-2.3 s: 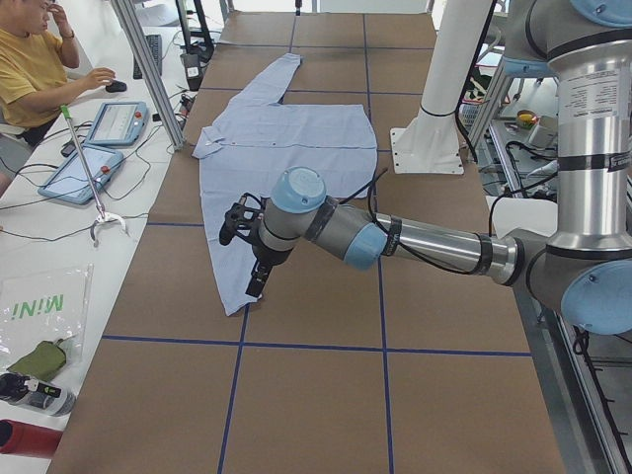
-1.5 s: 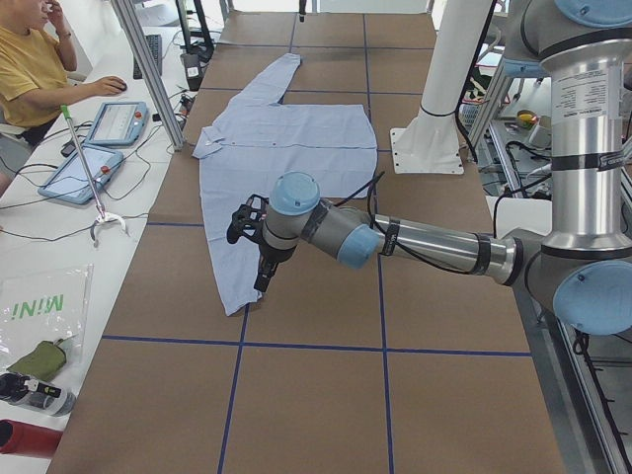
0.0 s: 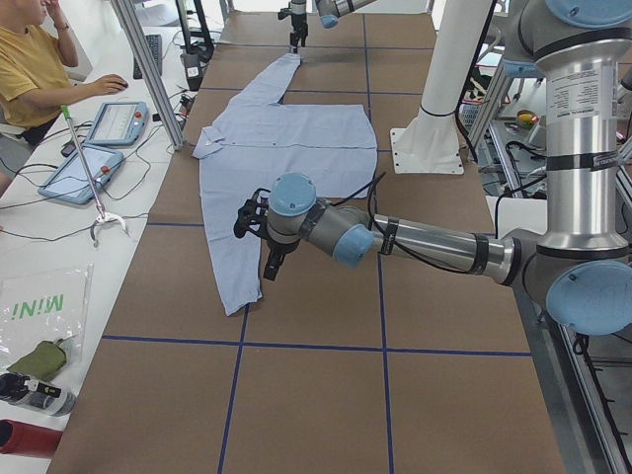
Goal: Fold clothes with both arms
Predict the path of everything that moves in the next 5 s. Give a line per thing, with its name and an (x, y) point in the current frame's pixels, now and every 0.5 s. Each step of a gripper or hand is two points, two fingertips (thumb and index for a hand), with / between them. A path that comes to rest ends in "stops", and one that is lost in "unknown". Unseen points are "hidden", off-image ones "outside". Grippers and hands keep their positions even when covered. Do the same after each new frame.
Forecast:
hand on the left: (47, 8)/(42, 1) (46, 8)/(41, 1) (45, 8)/(41, 1) (45, 8)/(41, 1) (45, 9)/(41, 2) (53, 21)/(51, 15) (73, 55)/(77, 51) (87, 78)/(96, 76) stops
robot's right gripper: (296, 53)/(304, 47) (297, 57)/(304, 51) (296, 59)/(304, 53) (296, 60)/(303, 55) (300, 58)/(300, 58) (295, 54)/(295, 54) (278, 50)/(278, 49) (261, 71)/(261, 71) (257, 111)/(257, 111) (257, 128)/(257, 128) (256, 140)/(262, 136)

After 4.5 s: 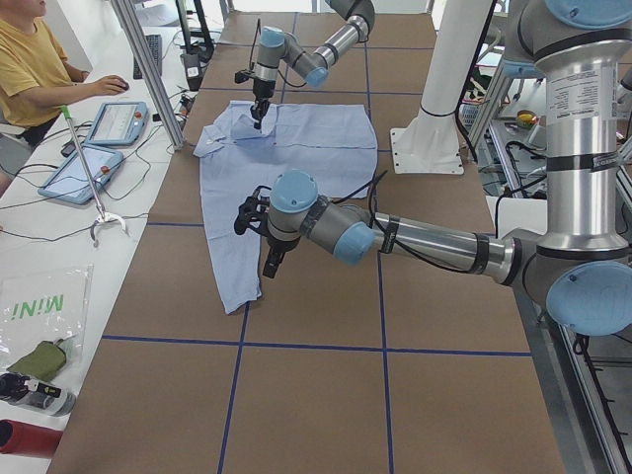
light blue shirt: (276, 168) (276, 168) (276, 168) (276, 168) (276, 168) (276, 168) (276, 168) (277, 167) (278, 162) (280, 158) (282, 155)
robot's left gripper: (271, 271)/(284, 241) (270, 273)/(283, 243) (268, 275)/(278, 245) (262, 300)/(266, 270) (248, 307)/(252, 281) (248, 305)/(252, 284) (252, 303)/(254, 289) (252, 294)/(252, 294) (238, 254)/(238, 254) (246, 177)/(246, 177) (270, 121)/(270, 120)
robot's right gripper: (257, 129)/(257, 128) (256, 140)/(262, 136) (257, 134)/(268, 128) (262, 103)/(274, 98) (266, 71)/(277, 69) (267, 63)/(278, 61) (267, 62)/(279, 60) (267, 62)/(278, 60) (268, 59)/(279, 57) (268, 49)/(279, 47) (270, 45)/(281, 43)

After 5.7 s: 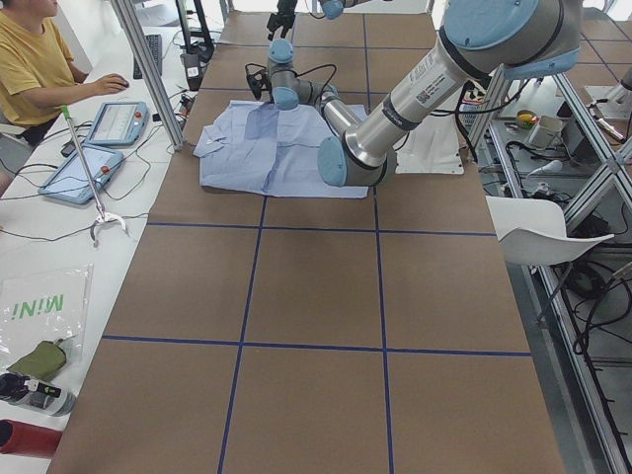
hand on the left: (87, 78)/(96, 76) (87, 78)/(96, 76) (87, 78)/(96, 76) (110, 65)/(120, 63) (144, 45)/(156, 43) (146, 43)/(159, 42) (146, 44)/(159, 43) (146, 44)/(158, 43) (146, 44)/(158, 43) (123, 43)/(131, 40) (82, 39)/(82, 34)
hand on the right: (117, 80)/(129, 84) (117, 80)/(129, 84) (117, 81)/(129, 84) (117, 81)/(129, 84) (117, 81)/(129, 85) (117, 81)/(129, 85) (117, 81)/(128, 84) (116, 80)/(126, 81) (114, 80)/(124, 78) (95, 70)/(104, 67) (62, 52)/(71, 49)
robot's left gripper: (273, 102)/(273, 102) (276, 103)/(274, 99) (281, 100)/(274, 86) (292, 117)/(287, 102) (298, 130)/(294, 113) (298, 130)/(294, 114) (298, 131)/(294, 115) (297, 133)/(293, 117) (297, 134)/(293, 117) (297, 134)/(293, 118) (311, 143)/(307, 126)
robot's right gripper: (270, 40)/(282, 38) (271, 40)/(283, 39) (277, 42)/(289, 40) (302, 67)/(313, 64) (334, 94)/(346, 89) (348, 99)/(360, 95) (353, 102)/(365, 97) (357, 106)/(368, 101) (359, 109)/(369, 103) (364, 107)/(365, 107) (364, 104)/(364, 104)

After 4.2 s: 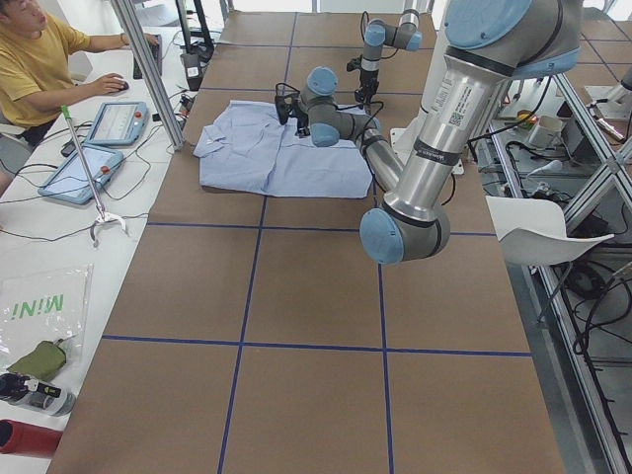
hand on the left: (146, 44)/(158, 43) (105, 41)/(109, 37) (64, 38)/(61, 31) (27, 34)/(17, 26) (31, 34)/(22, 25) (36, 33)/(27, 24) (39, 33)/(32, 24) outside outside outside outside
hand on the right: (114, 80)/(123, 77) (81, 62)/(90, 59) (48, 45)/(56, 42) (18, 29)/(25, 26) (15, 28)/(22, 25) (12, 28)/(19, 25) (21, 33)/(27, 30) (79, 61)/(88, 58) (112, 78)/(123, 76) (114, 79)/(125, 79) (116, 80)/(127, 82)
robot's left gripper: (297, 134)/(293, 118) (297, 134)/(294, 118) (333, 158)/(328, 139) (366, 184)/(359, 164) (370, 192)/(364, 176) (369, 199)/(364, 186) (368, 201)/(364, 190) (364, 201)/(360, 192) stops

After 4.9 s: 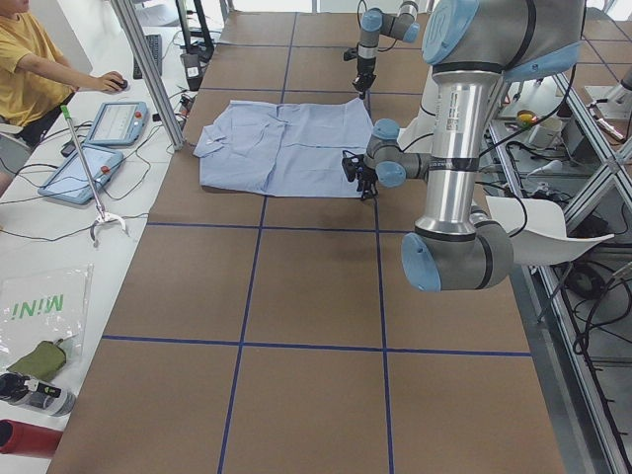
light blue shirt: (286, 149) (286, 148) (286, 147) (287, 146) (288, 145) (286, 144) (276, 145) (269, 144) (267, 144) (264, 145) (262, 147)
robot's left gripper: (362, 200)/(359, 191) (361, 192)/(360, 192) (361, 179)/(361, 179) (367, 173)/(367, 173) (373, 173)/(373, 173) (365, 158)/(364, 158) (324, 141)/(324, 141) (301, 136)/(301, 135) (285, 140)/(285, 140) (256, 151)/(256, 151) (237, 163)/(237, 163)
robot's right gripper: (362, 99)/(362, 99) (362, 99)/(362, 99) (362, 98)/(362, 98) (365, 95)/(365, 95) (370, 94)/(370, 94) (359, 85)/(359, 85) (338, 60)/(338, 60) (322, 45)/(322, 45) (299, 52)/(299, 52) (279, 63)/(279, 63) (263, 77)/(263, 77)

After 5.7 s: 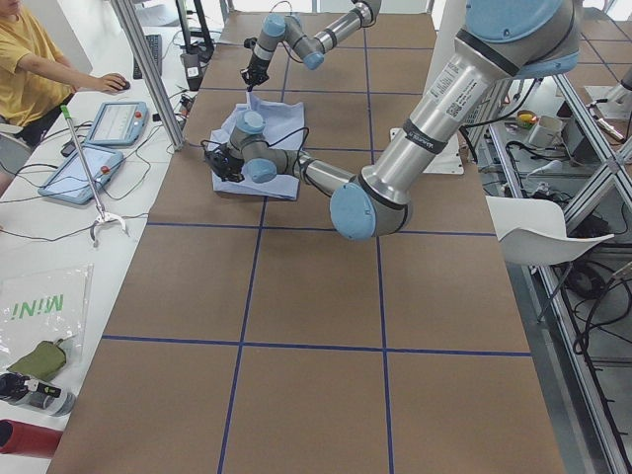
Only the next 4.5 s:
light blue shirt: (259, 150) (259, 150) (259, 150) (259, 150) (259, 150) (259, 150) (259, 150) (259, 150) (279, 144) (293, 140)
robot's left gripper: (224, 179)/(224, 179) (221, 181)/(221, 180) (216, 191)/(210, 178) (217, 190)/(210, 177) (219, 193)/(213, 179) (219, 194)/(213, 180) (220, 196)/(214, 183) (220, 197)/(214, 183) (220, 195)/(214, 182) (238, 181)/(231, 166)
robot's right gripper: (249, 90)/(249, 90) (247, 94)/(248, 94) (238, 92)/(248, 93) (254, 91)/(272, 93) (286, 100)/(302, 101) (290, 103)/(305, 103) (290, 104)/(305, 104) (295, 105)/(301, 105) (312, 96)/(312, 96) (365, 99)/(365, 99)

